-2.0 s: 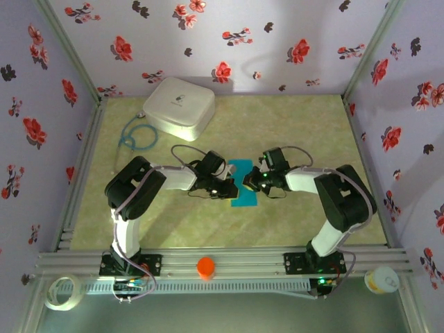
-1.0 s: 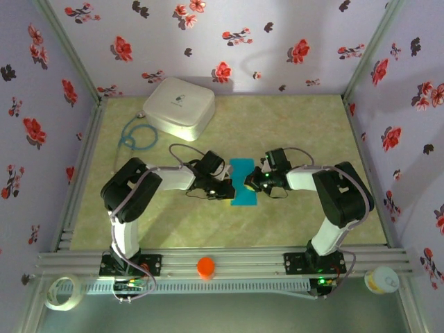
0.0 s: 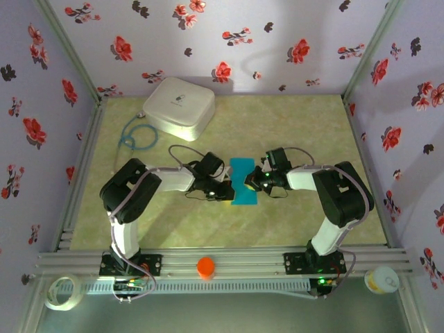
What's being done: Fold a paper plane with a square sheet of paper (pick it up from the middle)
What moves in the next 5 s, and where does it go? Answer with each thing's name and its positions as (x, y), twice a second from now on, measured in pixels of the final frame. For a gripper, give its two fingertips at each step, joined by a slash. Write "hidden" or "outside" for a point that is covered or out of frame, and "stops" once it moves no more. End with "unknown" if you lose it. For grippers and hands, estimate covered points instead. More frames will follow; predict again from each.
robot's left gripper: (234, 200)/(234, 200) (229, 199)/(229, 199) (225, 187)/(226, 187) (230, 180)/(231, 180) (236, 179)/(238, 179) (239, 179)/(243, 179) (243, 174)/(247, 174) (242, 185)/(244, 185) (239, 191)/(240, 191) stops
robot's right gripper: (246, 184)/(246, 184) (246, 184)/(246, 184) (246, 184)/(246, 184) (246, 183)/(246, 184) (247, 176)/(250, 178) (255, 189)/(259, 192) (255, 189)/(259, 193) (256, 191)/(261, 196) (252, 196)/(258, 202) (251, 195)/(257, 201) (247, 180)/(253, 186)

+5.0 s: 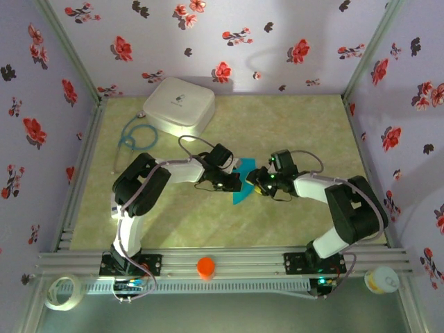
blue sheet of paper: (243, 180) (243, 180) (243, 180) (251, 174) (252, 172) (243, 176) (233, 181) stops
robot's left gripper: (240, 191)/(240, 191) (240, 190)/(240, 190) (239, 190)/(239, 190) (231, 176)/(235, 176) (196, 165)/(206, 165) (155, 173)/(172, 168) (162, 174)/(172, 172) (194, 178)/(200, 176) (206, 181)/(211, 179) (212, 183)/(218, 181) (218, 183)/(218, 183)
robot's right gripper: (247, 180)/(253, 186) (251, 178)/(255, 183) (251, 179)/(252, 180) (256, 170)/(257, 170) (271, 161)/(271, 161) (239, 176)/(239, 175) (217, 180)/(227, 179) (242, 182)/(242, 182) (239, 192)/(239, 192) stops

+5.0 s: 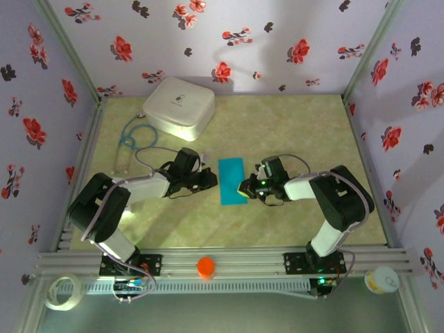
robot's left gripper: (218, 183)/(218, 183) (218, 188)/(222, 186) (220, 191)/(224, 189) (223, 189)/(227, 187) (223, 191)/(227, 189) (225, 186)/(228, 184) stops
robot's right gripper: (239, 190)/(240, 191) (241, 190)/(241, 191) (242, 191)/(242, 191) (242, 191)/(242, 191) (242, 191)/(242, 191) (242, 191)/(242, 191) (241, 187)/(246, 191) (227, 203)/(238, 194) (227, 207)/(236, 194) (228, 202)/(234, 194) (229, 200)/(233, 195)

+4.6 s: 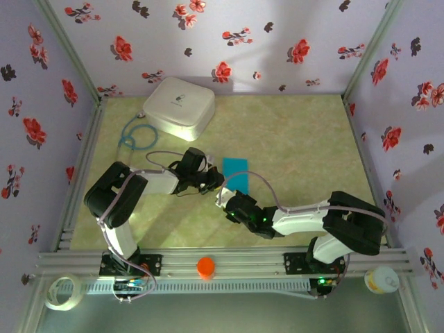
blue sheet of paper: (236, 181) (236, 181) (235, 181) (233, 180) (231, 180) (232, 182) (228, 189) stops
robot's left gripper: (226, 183)/(226, 183) (226, 183)/(226, 183) (226, 184)/(226, 184) (215, 181)/(222, 177) (205, 178)/(211, 175) (201, 177)/(207, 174) (220, 167)/(222, 167) (228, 180)/(229, 180) stops
robot's right gripper: (228, 202)/(234, 194) (229, 200)/(233, 195) (231, 198)/(232, 197) (228, 199)/(229, 199) (225, 197)/(226, 197) (226, 195)/(226, 195) (225, 204)/(226, 204) (225, 204)/(226, 204) (232, 201)/(233, 201) (235, 199)/(236, 199) (236, 198)/(236, 198)

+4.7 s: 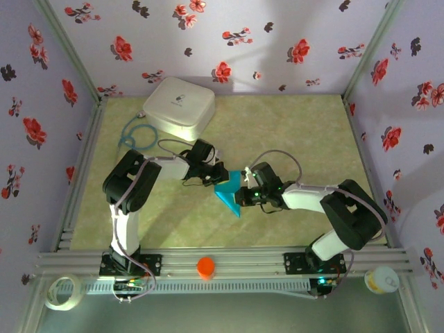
robot's left gripper: (229, 180)/(229, 180) (229, 180)/(229, 180) (229, 180)/(229, 180) (229, 180)/(229, 180) (229, 180)/(229, 180) (229, 180)/(229, 180) (224, 171)/(227, 169) (228, 188)/(228, 188) (229, 192)/(229, 192) (225, 197)/(225, 197) (224, 197)/(224, 197)

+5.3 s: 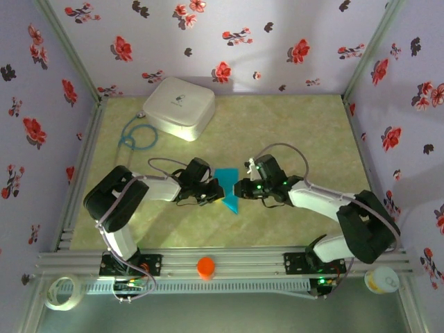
robot's left gripper: (224, 197)/(224, 197) (224, 196)/(224, 196) (223, 196)/(223, 196) (223, 196)/(223, 196) (223, 196)/(223, 196) (223, 196)/(223, 196) (223, 192)/(224, 192) (222, 194)/(222, 194) (214, 187)/(214, 187) (211, 183)/(211, 183) (220, 189)/(220, 189)
robot's right gripper: (234, 191)/(237, 192) (225, 202)/(226, 202) (228, 207)/(228, 207) (231, 211)/(231, 211) (237, 216)/(237, 216) (228, 197)/(229, 198) (231, 203)/(232, 203) stops

